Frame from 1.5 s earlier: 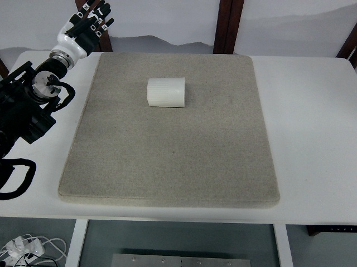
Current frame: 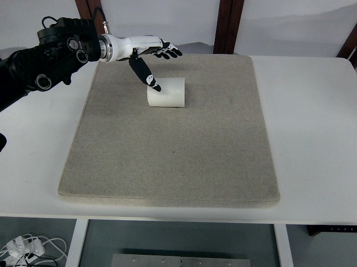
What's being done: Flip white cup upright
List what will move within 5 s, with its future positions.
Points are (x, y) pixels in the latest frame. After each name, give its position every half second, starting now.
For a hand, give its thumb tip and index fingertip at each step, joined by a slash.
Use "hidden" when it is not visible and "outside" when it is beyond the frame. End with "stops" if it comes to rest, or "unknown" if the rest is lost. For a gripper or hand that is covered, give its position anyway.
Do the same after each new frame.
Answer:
white ribbed mug: (166, 92) (166, 92) (166, 92) (166, 93) (164, 94) (167, 89) (169, 79) (166, 65) (163, 50) (162, 42) (165, 55)
black and white robot hand: (160, 90)/(181, 55) (163, 96)/(184, 63) (167, 103)/(187, 71) (169, 107)/(188, 77) (169, 106)/(187, 80) (172, 99)/(189, 73) (174, 89)/(188, 61) (168, 71)/(177, 41) (162, 53)/(165, 21) (158, 43)/(157, 9) (163, 58)/(163, 25)

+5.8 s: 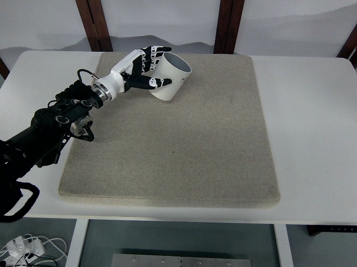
white ribbed mug: (170, 76) (169, 82) (168, 85) (168, 85) (161, 89) (157, 91) stops
black and white robot hand: (171, 81)/(171, 49) (171, 87)/(170, 55) (169, 89)/(168, 58) (169, 88)/(165, 54) (168, 83)/(163, 45) (168, 68)/(162, 27) (166, 49)/(158, 9) (155, 28)/(142, 0) (135, 18)/(115, 0) (118, 13)/(102, 4) (112, 11)/(96, 4)

